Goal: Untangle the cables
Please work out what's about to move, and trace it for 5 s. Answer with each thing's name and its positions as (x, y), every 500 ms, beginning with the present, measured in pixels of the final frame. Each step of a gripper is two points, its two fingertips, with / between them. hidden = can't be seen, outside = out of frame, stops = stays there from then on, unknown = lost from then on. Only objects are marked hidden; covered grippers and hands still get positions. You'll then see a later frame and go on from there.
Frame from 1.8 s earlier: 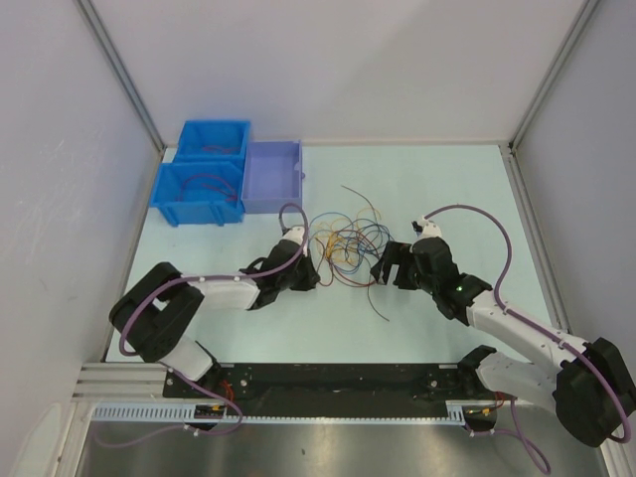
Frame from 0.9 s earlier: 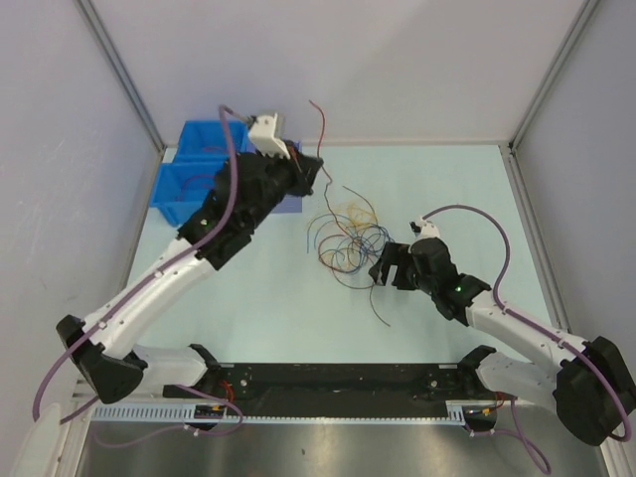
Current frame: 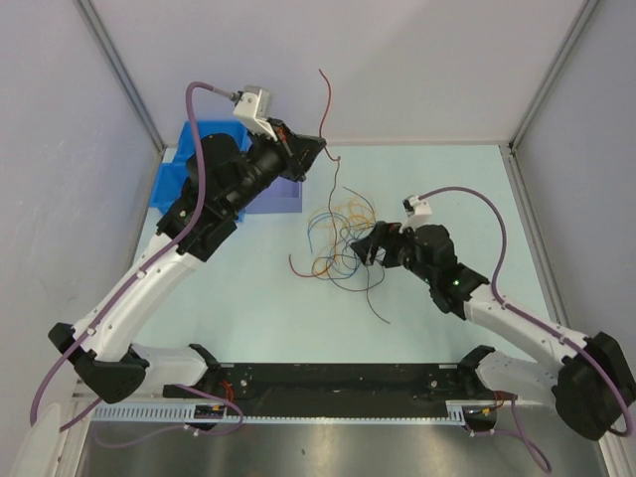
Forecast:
red cable: (323, 197) (324, 197) (325, 195) (321, 174) (326, 164) (349, 191) (376, 228) (365, 223) (363, 238) (358, 251) (358, 242)
robot's left gripper: (324, 140)/(324, 140) (327, 142)/(327, 142) (324, 135)/(324, 135) (302, 127)/(302, 127) (280, 171)/(280, 171) (324, 196)/(324, 196) (290, 232)/(309, 229) (288, 210)/(306, 227) (339, 219)/(355, 248) (344, 216)/(359, 251) (356, 214)/(372, 245)
robot's right gripper: (353, 244)/(379, 241) (331, 205)/(353, 202) (327, 192)/(342, 190) (339, 186)/(339, 186) (375, 123)/(375, 123) (378, 145)/(378, 145) (383, 150)/(383, 150) (381, 173)/(381, 173) (371, 190)/(371, 190) (362, 201)/(362, 201) (357, 208)/(357, 208)

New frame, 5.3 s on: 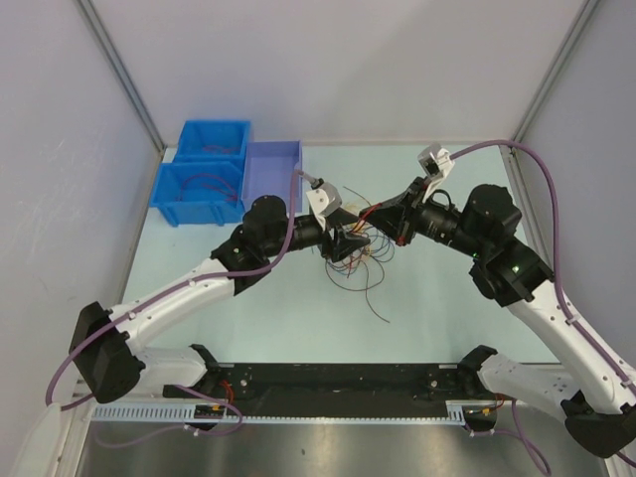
red cable: (359, 235) (355, 238) (356, 227) (344, 217) (332, 211) (324, 227) (321, 218) (319, 207) (318, 204) (318, 203) (308, 193)
robot's left gripper: (360, 220)/(370, 240) (363, 227)/(366, 233) (362, 219)/(362, 219) (347, 194)/(347, 194) (333, 183)/(333, 183) (328, 198)/(328, 198) (320, 191)/(320, 191) (313, 184)/(313, 184) (309, 181)/(309, 181) (309, 183)/(309, 183) (301, 175)/(301, 175)
robot's right gripper: (361, 211)/(361, 211) (367, 207)/(367, 207) (393, 193)/(393, 193) (367, 203)/(367, 203) (354, 203)/(374, 205) (341, 214)/(358, 220) (346, 214)/(365, 224) (373, 217)/(392, 227) (358, 235)/(374, 251) (345, 237)/(351, 244) (377, 213)/(377, 213)

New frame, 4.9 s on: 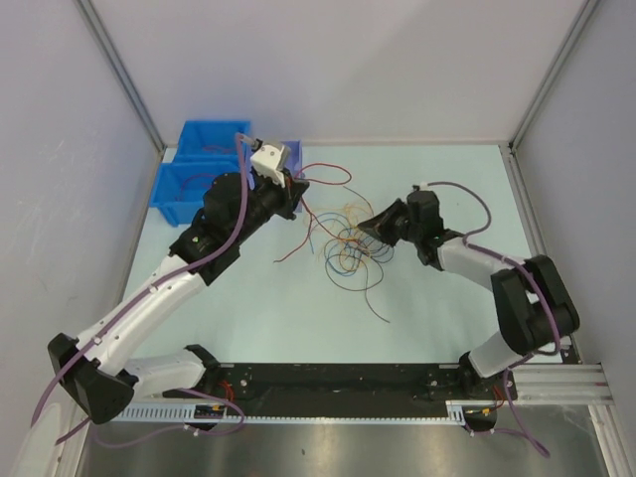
red cable: (318, 202) (273, 164) (240, 148) (220, 150) (215, 159) (211, 161) (209, 179) (204, 188) (203, 191) (202, 194) (202, 196)
yellow cable: (352, 241) (382, 217) (387, 235) (380, 242) (378, 245) stops
robot's left gripper: (306, 181)/(306, 181) (253, 134)/(253, 134) (212, 112)/(212, 112) (191, 102)/(191, 102) (183, 117)/(183, 117) (179, 105)/(179, 105) (182, 124)/(182, 124) (176, 165)/(176, 165) (178, 170)/(178, 170) (168, 197)/(168, 197) (167, 201)/(179, 187)
robot's right gripper: (361, 225)/(361, 225) (404, 206)/(404, 206) (401, 231)/(401, 231) (394, 240)/(394, 240) (391, 244)/(391, 244) (389, 246)/(389, 246) (388, 248)/(388, 248) stops

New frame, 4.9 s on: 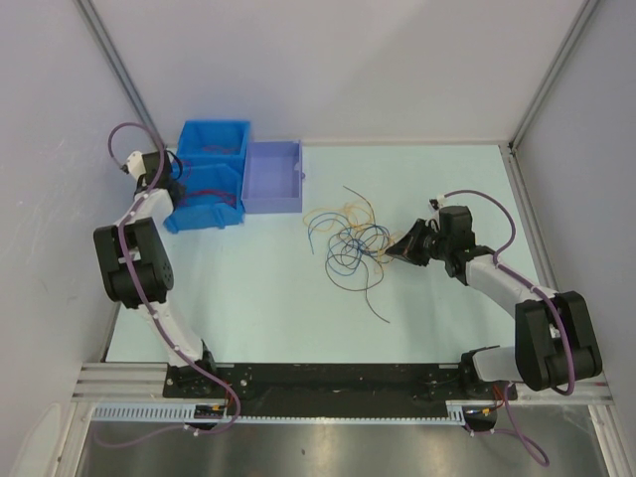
yellow cable: (376, 247) (376, 247) (376, 247) (376, 247) (376, 238) (368, 213) (362, 205) (361, 225) (361, 241) stops
robot's left gripper: (172, 198)/(175, 194) (167, 189)/(181, 173) (167, 179)/(180, 166) (183, 213)/(197, 199) (199, 224)/(214, 211) (259, 205)/(276, 201) (283, 205)/(301, 207) (325, 230)/(338, 238) (341, 238)/(352, 246) (346, 242)/(354, 249) (353, 245)/(359, 249)
robot's right gripper: (387, 251)/(387, 251) (387, 251)/(387, 251) (387, 251)/(387, 251) (387, 250)/(387, 250) (381, 239)/(381, 239) (377, 153)/(377, 153) (372, 232)/(372, 232) (367, 231)/(367, 231) stops

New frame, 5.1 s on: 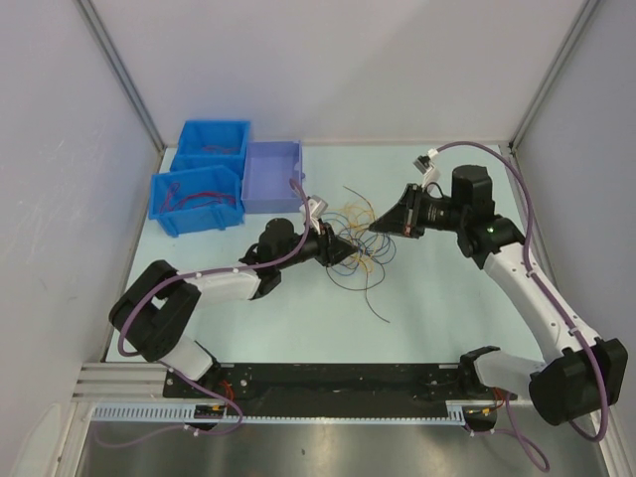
yellow cable: (361, 241) (360, 240) (354, 228) (339, 202) (318, 174) (290, 157) (277, 170) (278, 173) stops
robot's left gripper: (353, 245)/(358, 248) (356, 247)/(356, 247) (350, 223)/(350, 223) (322, 185)/(322, 185) (301, 180)/(301, 180) (266, 152)/(266, 152) (251, 149)/(277, 138) (238, 173)/(264, 162) (177, 223)/(188, 210) (172, 226)/(173, 224) (179, 218)/(179, 217)
robot's right gripper: (371, 226)/(371, 226) (376, 226)/(376, 226) (376, 227)/(391, 231) (397, 242)/(424, 251) (399, 248)/(426, 257) (397, 253)/(424, 263) (396, 254)/(424, 264) (388, 254)/(415, 263) (383, 256)/(409, 264) stops

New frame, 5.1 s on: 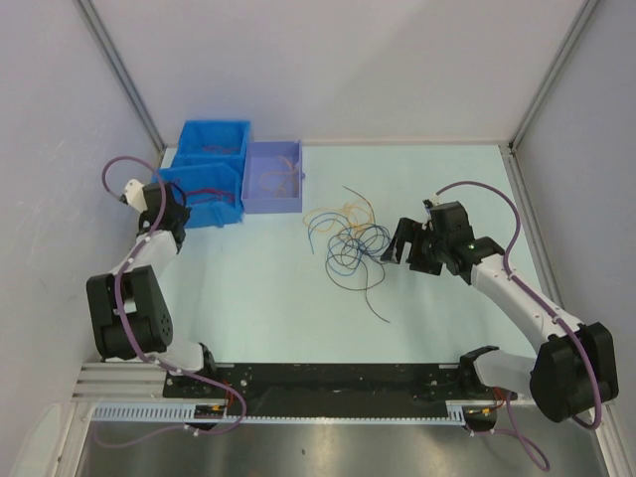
yellow cable: (345, 220) (345, 220) (345, 220) (345, 220) (345, 220) (345, 220) (347, 214) (352, 204) (354, 166) (353, 191) (362, 193)
robot's left gripper: (177, 213)/(178, 212) (179, 201)/(180, 200) (274, 162)/(277, 161) (341, 195)/(346, 196) (336, 200)/(346, 202) (335, 207)/(345, 211) (343, 209)/(343, 209) (346, 192)/(346, 192) (349, 108)/(349, 108) (352, 152)/(352, 152) (360, 147)/(360, 147)
robot's right gripper: (383, 258)/(409, 266) (381, 259)/(408, 267) (383, 254)/(409, 263) (387, 254)/(413, 263) (388, 256)/(414, 264) (387, 257)/(413, 265) (387, 258)/(413, 267) (387, 259)/(412, 268) (387, 250)/(411, 257) (386, 237)/(406, 238) (363, 230)/(380, 229)

